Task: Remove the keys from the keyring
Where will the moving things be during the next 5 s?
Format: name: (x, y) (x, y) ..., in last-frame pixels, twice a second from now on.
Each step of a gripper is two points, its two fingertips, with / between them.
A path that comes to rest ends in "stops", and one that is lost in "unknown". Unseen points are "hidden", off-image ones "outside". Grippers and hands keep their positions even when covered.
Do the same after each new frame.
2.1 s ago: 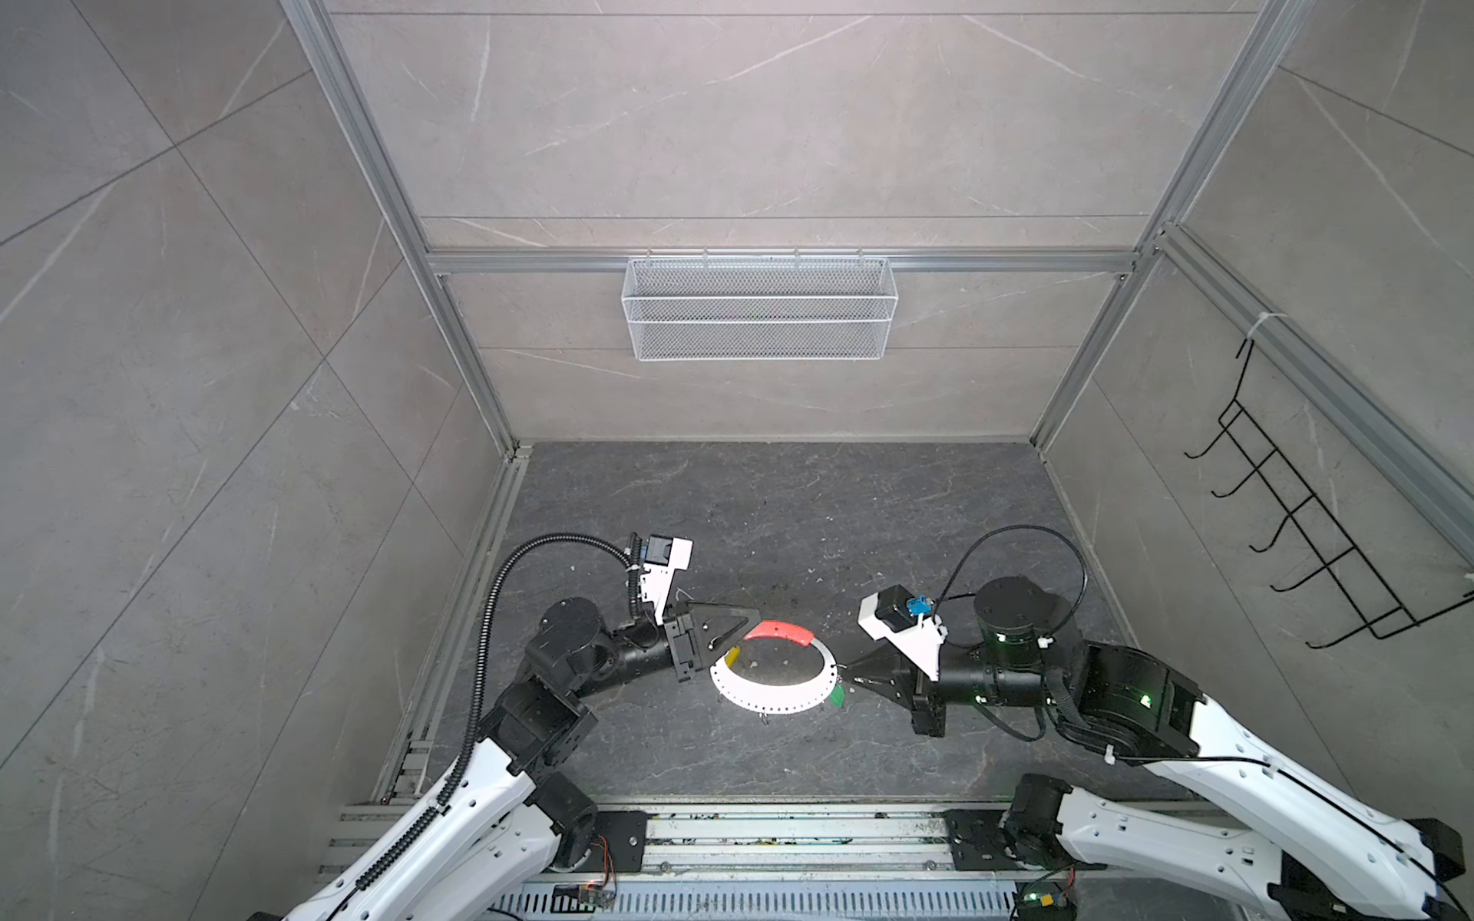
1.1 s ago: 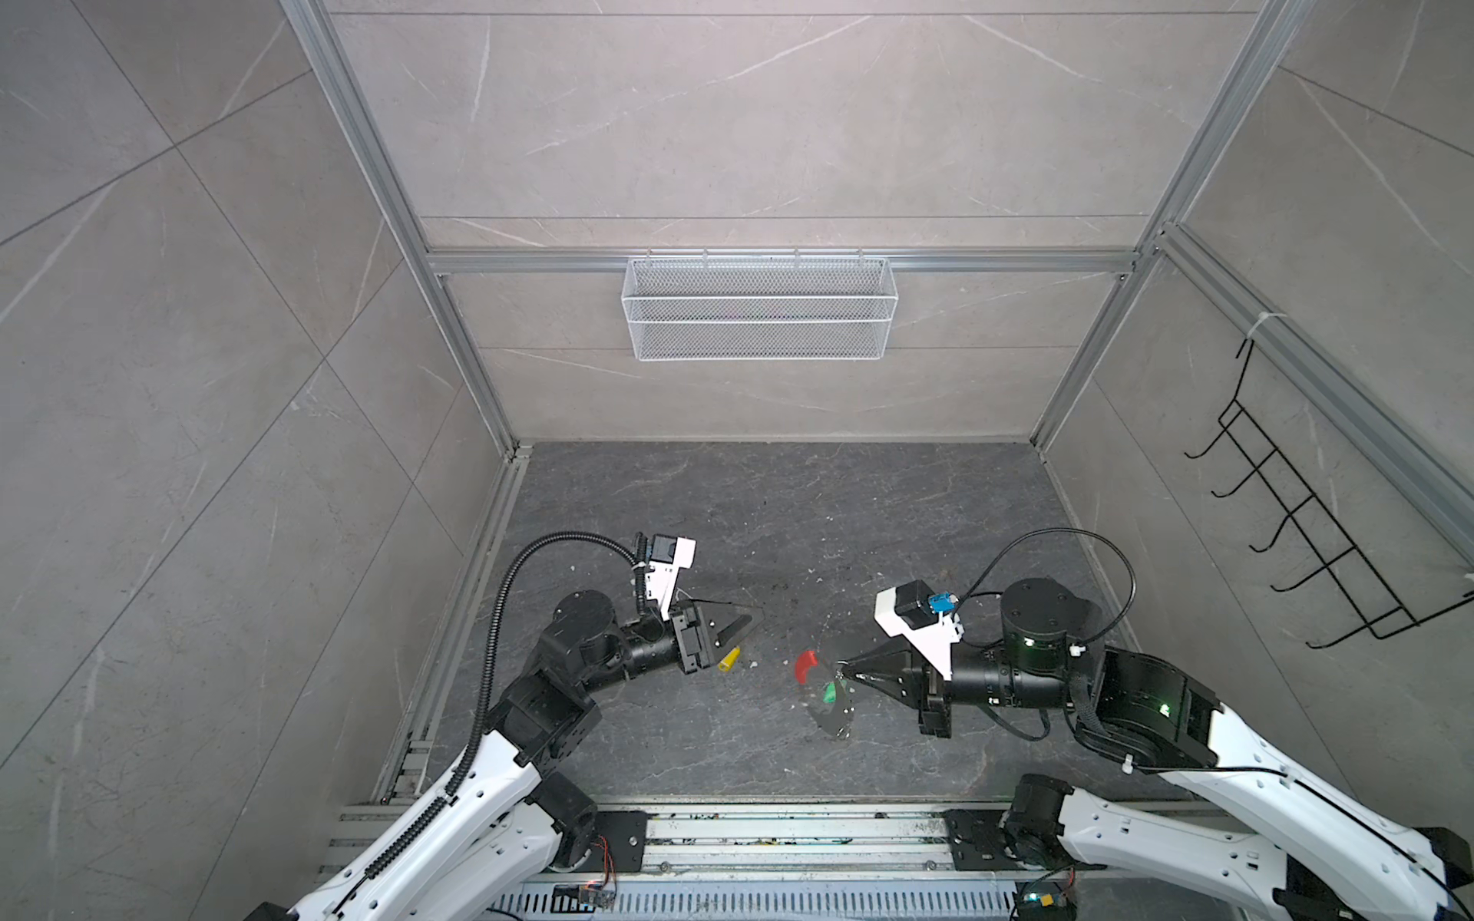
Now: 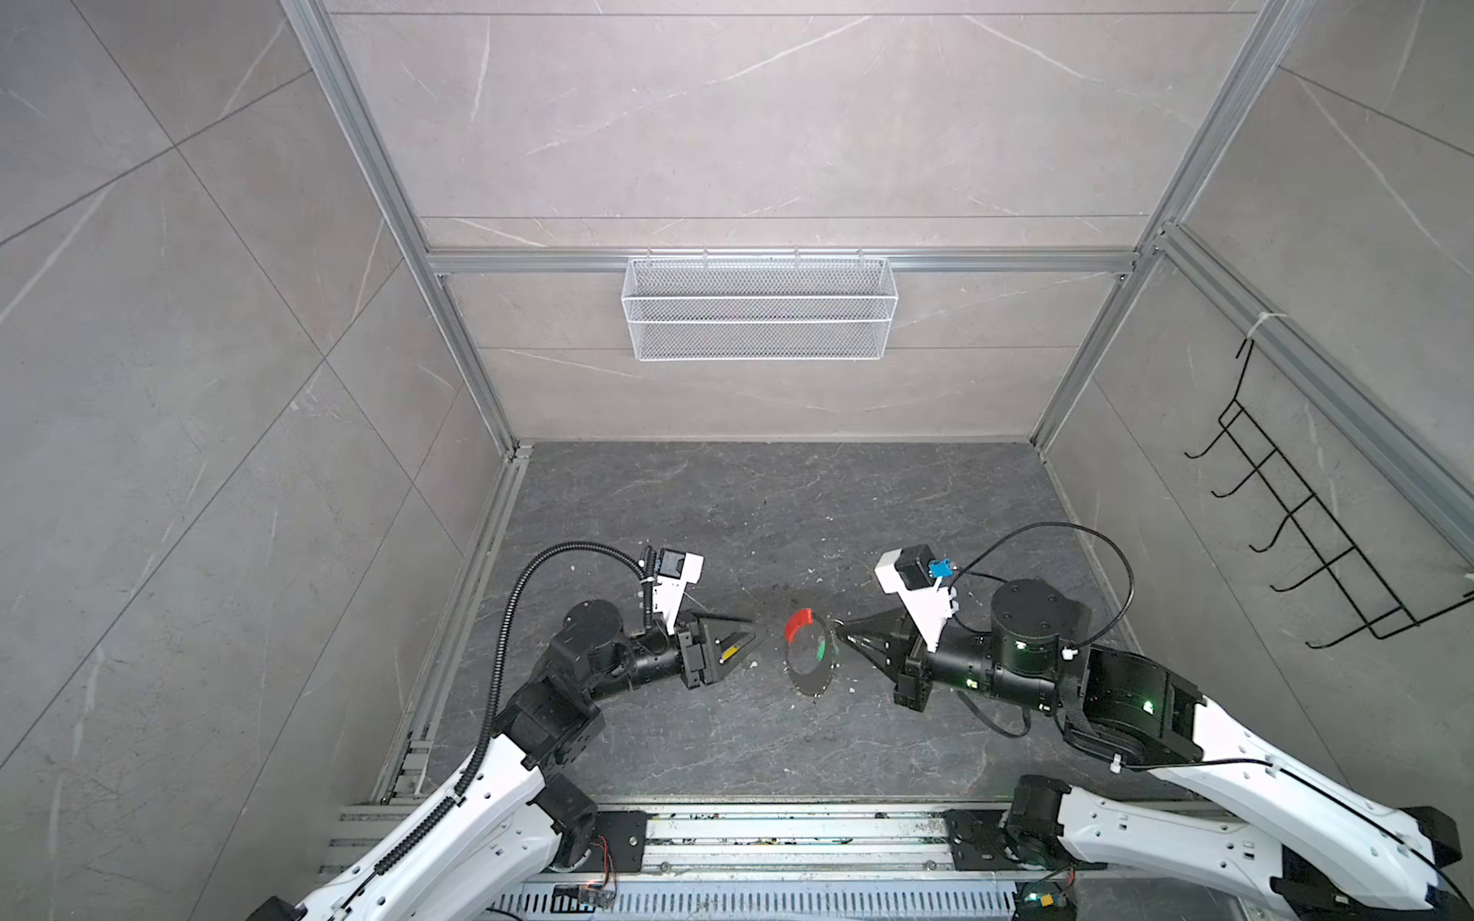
large metal keyring with red handle: (808, 649) (811, 635) (809, 634) (807, 641) (808, 645) (808, 640) (801, 652) (801, 650) (781, 675) (766, 693) (767, 688)
key with green tag: (820, 652) (815, 638) (827, 636) (820, 644) (830, 647) (829, 642) (841, 642) (849, 640) (832, 670) (819, 691) (820, 687)
robot's left gripper: (752, 625)/(765, 633) (759, 615)/(768, 627) (777, 615)/(785, 628) (757, 642)/(772, 652) (775, 641)/(786, 650) (788, 636)/(790, 644) (774, 655)/(774, 657) (762, 656)/(762, 657) (758, 631)/(760, 636) (765, 622)/(767, 630) (745, 635)/(759, 654)
robot's right gripper: (838, 630)/(838, 630) (834, 617)/(834, 617) (833, 615)/(833, 615) (832, 619)/(833, 618) (837, 627)/(838, 627) (838, 624)/(838, 624) (842, 620)/(842, 620) (841, 624)/(842, 623) (828, 654)/(828, 654) (817, 676)/(818, 676) (823, 669)/(824, 669)

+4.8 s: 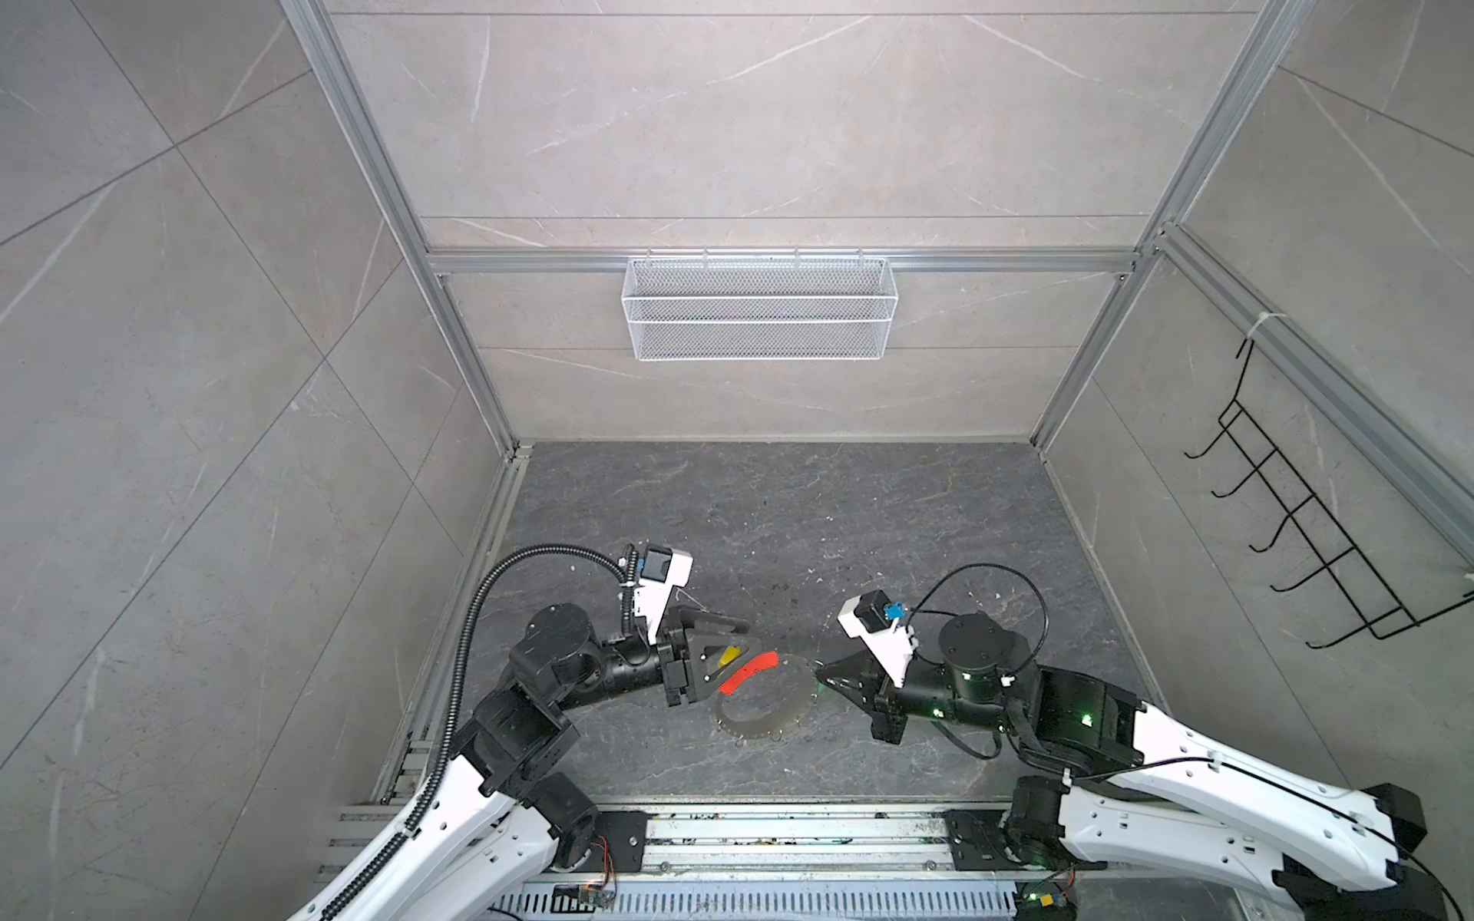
key with green tag: (818, 691) (825, 682) (825, 680) (826, 678) (828, 682) (830, 693) (834, 706) (829, 725) (826, 733) (820, 731) (812, 708)
robot's left gripper: (750, 627)/(761, 645) (749, 646)/(766, 660) (766, 655)/(773, 659) (777, 659)/(778, 660) (780, 664)/(780, 664) (783, 667)/(783, 668) (780, 677)/(780, 677) (776, 686)/(775, 686) (773, 694)/(773, 695) (772, 703)/(771, 703) (768, 673)/(768, 674)
robot's right gripper: (818, 674)/(818, 674) (826, 663)/(826, 663) (825, 649)/(825, 649) (826, 654)/(827, 653) (828, 667)/(828, 666) (834, 678)/(834, 677) (836, 695)/(836, 694) (834, 708)/(834, 708) (830, 716)/(829, 715) (827, 724)/(826, 720) (836, 745)/(834, 698)

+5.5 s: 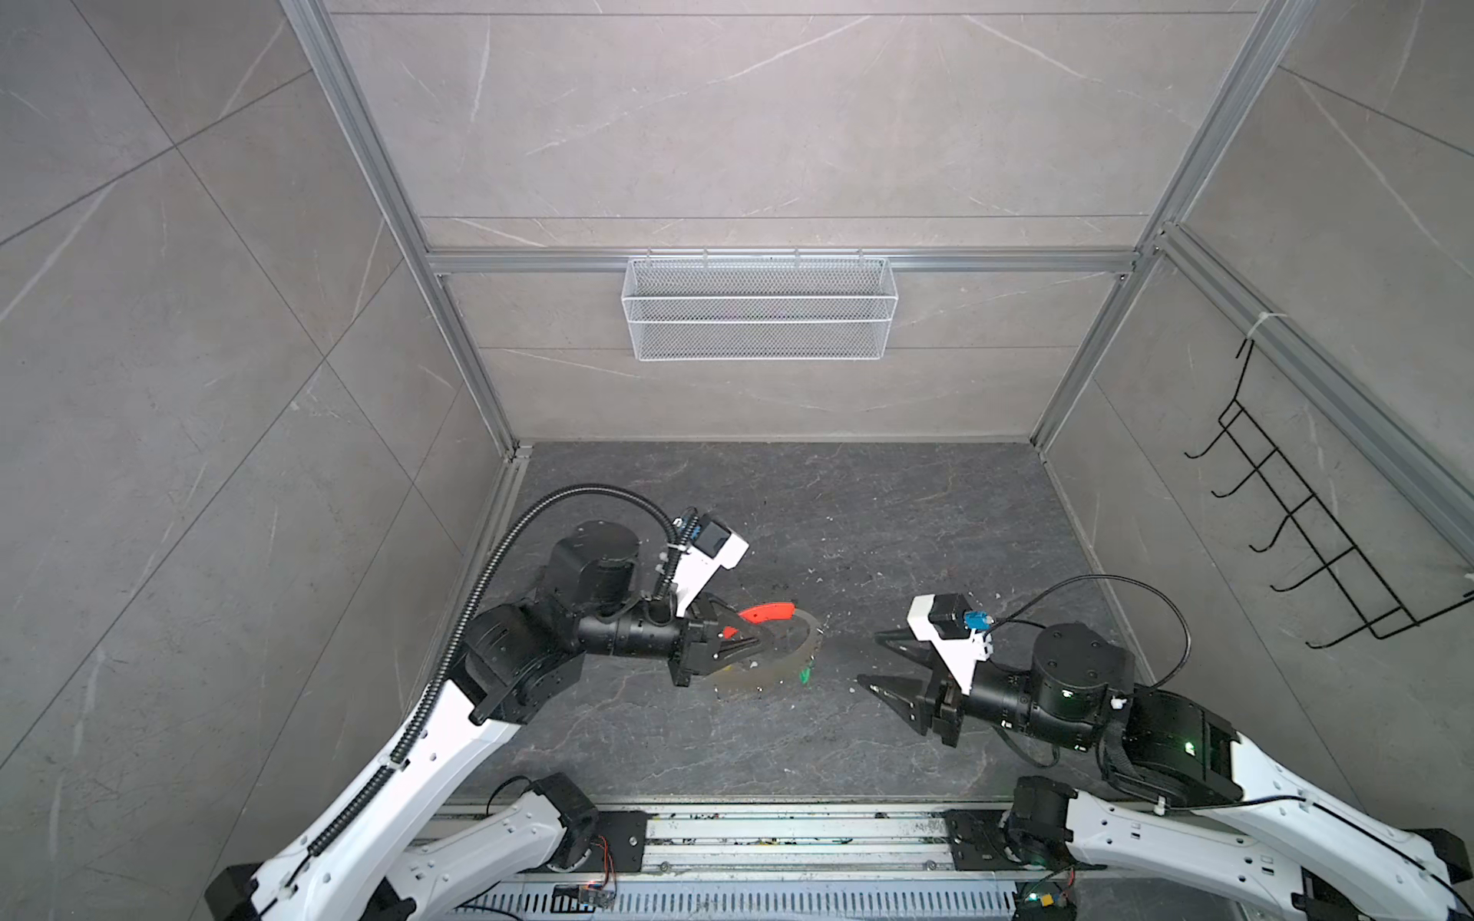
large metal keyring with red handle: (765, 647) (813, 696) (788, 686) stops
key with green tag: (804, 675) (851, 726) (828, 713) (822, 711) hidden hidden hidden hidden hidden hidden hidden
robot's left gripper: (770, 642)/(772, 644) (799, 687)/(800, 690) (787, 679)/(788, 682) (784, 681)/(785, 684) stops
robot's right gripper: (856, 679)/(871, 641) (869, 651)/(890, 624) (839, 685)/(850, 661) (826, 696)/(837, 668) (827, 688)/(839, 663) (840, 655)/(862, 630) (823, 681)/(839, 650) (816, 687)/(828, 659) (808, 678)/(823, 652) stops

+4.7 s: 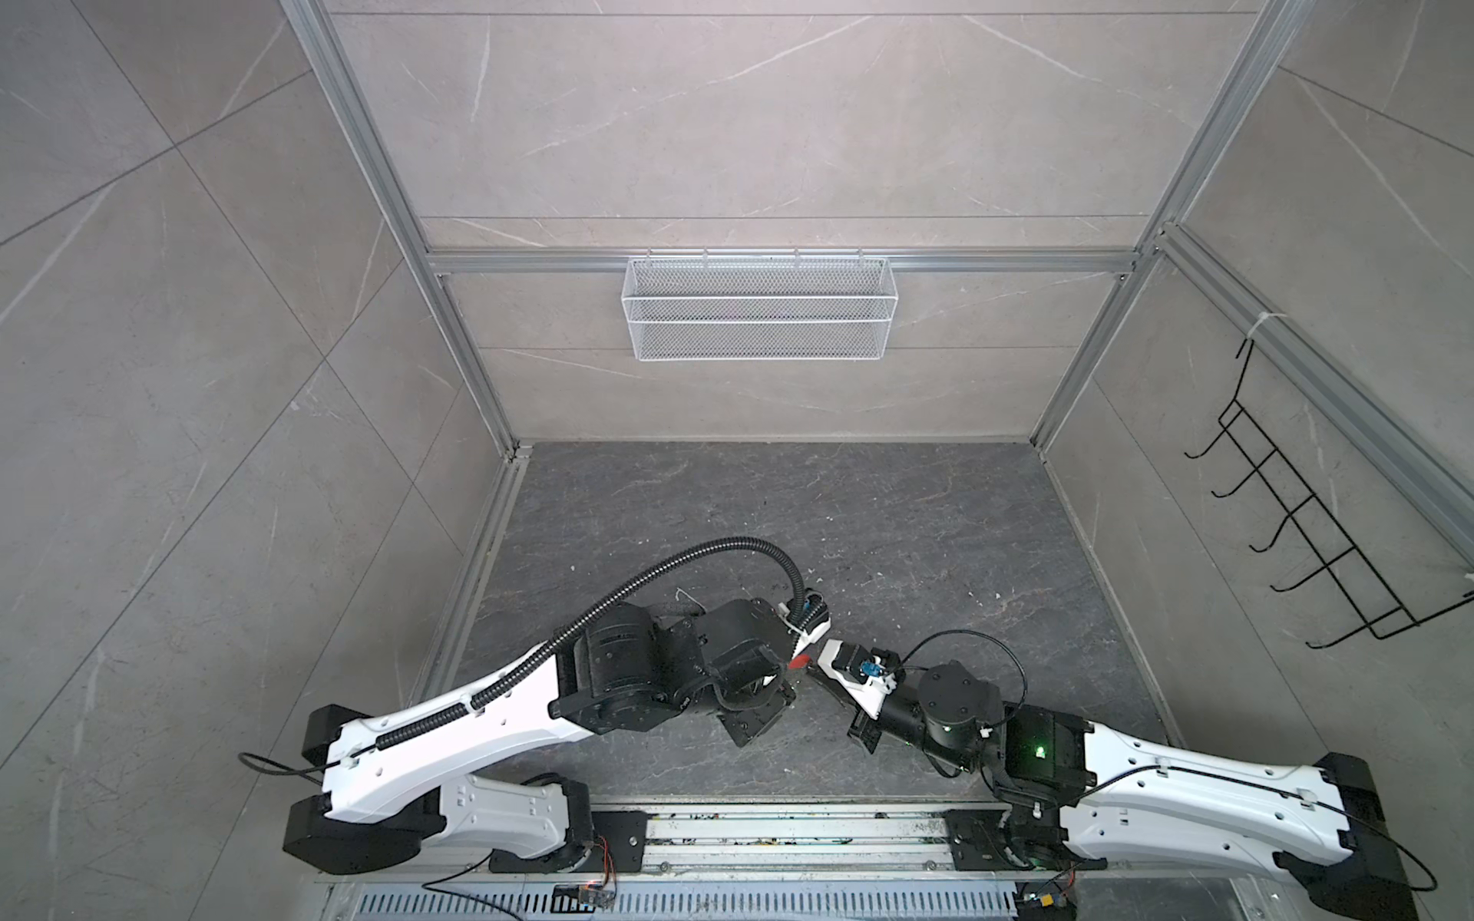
large metal keyring with red handle: (788, 679) (784, 679) (781, 679) (779, 677) (777, 667) (775, 655) (776, 637) (783, 608) (788, 613) (813, 626) (838, 639)
key with green tag: hidden hidden hidden (799, 684) (803, 675) (809, 663) (813, 654) hidden hidden hidden (831, 638)
robot's left gripper: (777, 682)/(779, 685) (775, 684)/(777, 687) (773, 682)/(774, 685) (773, 681)/(774, 684) (751, 671)/(774, 690) (744, 654)/(762, 670) (724, 649)/(749, 670) (764, 630)/(794, 663) (777, 616)/(811, 656) (792, 623)/(803, 636) (776, 618)/(795, 641)
robot's right gripper: (808, 671)/(808, 670) (804, 679)/(816, 656) (806, 675)/(813, 662) (806, 672)/(807, 671) (801, 683)/(801, 683) (801, 676)/(801, 676) (822, 605)/(822, 605) (829, 591)/(829, 591) (826, 595)/(826, 595) (831, 602)/(831, 602) (826, 617)/(826, 617)

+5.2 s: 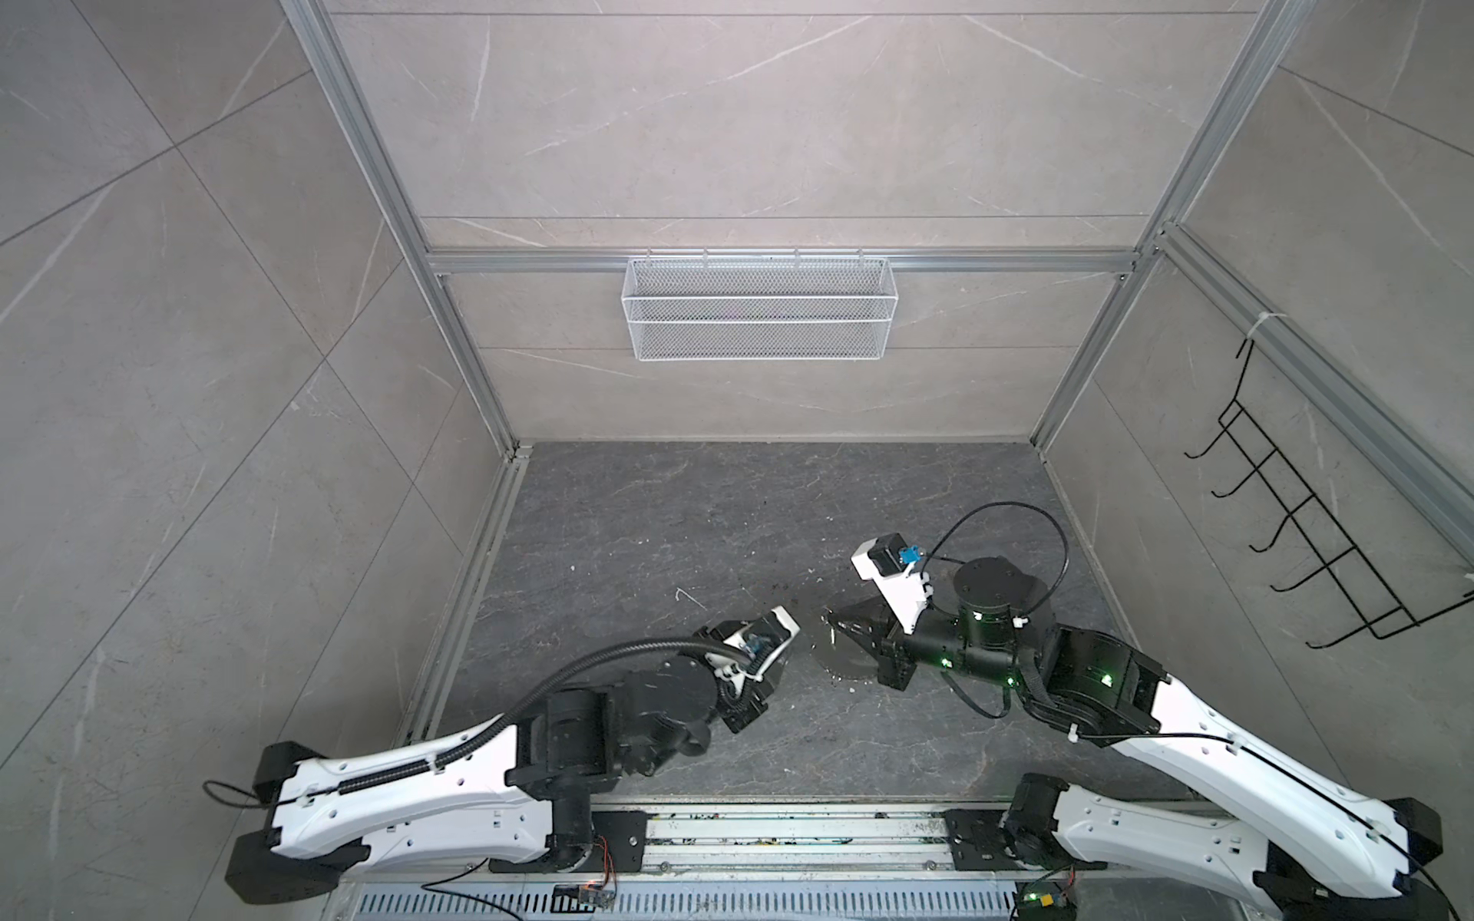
large metal keyring with red handle: (848, 645) (840, 679) (831, 682) (834, 674) (827, 670) (812, 663) (808, 668) (810, 671) (808, 668) (790, 635) (795, 656)
key with green tag: (831, 638) (822, 672) (831, 674) (825, 667) (826, 664) (820, 665) (817, 667) (815, 668) (811, 668) (804, 629) (801, 642)
robot's left gripper: (767, 621)/(789, 648) (782, 626)/(796, 647) (803, 636)/(813, 655) (811, 633)/(815, 644) (805, 639)/(808, 646) (817, 648)/(818, 652) (810, 640)/(813, 648) (815, 644)/(816, 648) (813, 642)/(814, 643) (804, 605)/(804, 605) (805, 622)/(805, 622)
robot's right gripper: (830, 617)/(830, 617) (824, 652)/(824, 652) (832, 653)/(832, 652) (829, 643)/(829, 642) (828, 640)/(828, 639) (828, 640)/(828, 640) (825, 644)/(825, 644) (822, 645)/(822, 645) (825, 649)/(828, 632) (849, 647)/(859, 623) (835, 650)/(847, 629)

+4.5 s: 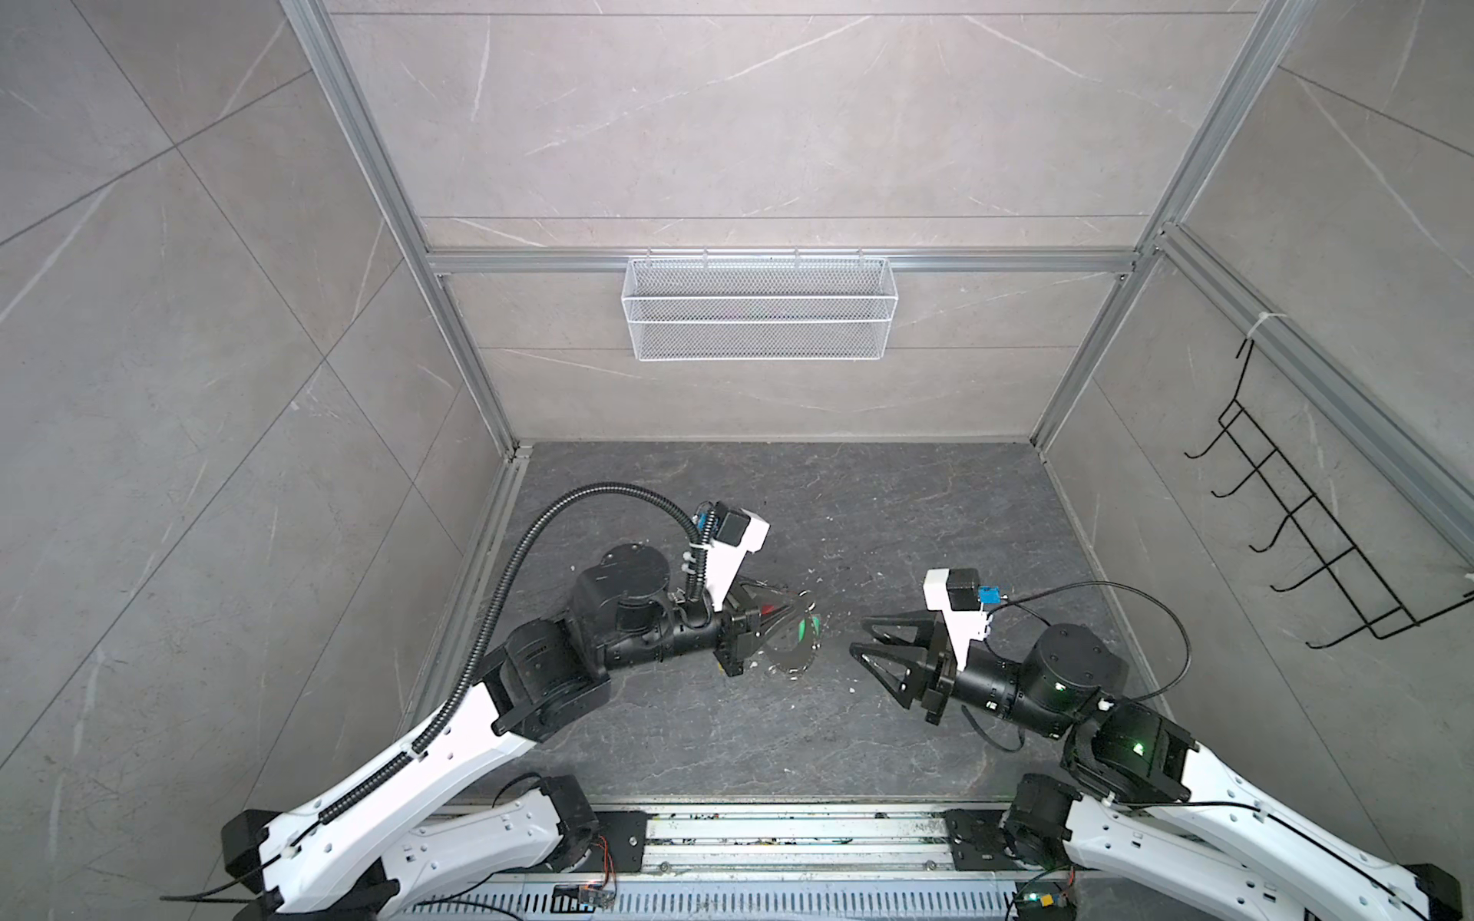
large metal keyring with red handle: (790, 635) (795, 656) (798, 659) (801, 666) (808, 670) (806, 676) (804, 682) (801, 688) (806, 675) (807, 666) (804, 663)
key with green tag: (804, 629) (801, 642) (807, 650) (808, 660) (811, 672) (808, 674) (806, 675) (804, 677) (808, 665) stops
robot's left gripper: (804, 605)/(804, 605) (805, 622)/(805, 622) (810, 629)/(810, 629) (809, 645)/(809, 646) (808, 652)/(808, 653) (808, 655)/(808, 656) (807, 657)/(807, 658) (806, 658)/(806, 658) (775, 640)/(788, 657) (783, 632)/(793, 650) (792, 626)/(799, 641)
robot's right gripper: (849, 647)/(859, 623) (835, 650)/(847, 629) (830, 656)/(840, 632) (817, 655)/(822, 633) (815, 654)/(817, 643) (815, 654)/(815, 650) (810, 657)/(811, 649) (810, 653)/(810, 653) (814, 647)/(814, 646) (818, 633)/(818, 633) (815, 633)/(815, 632)

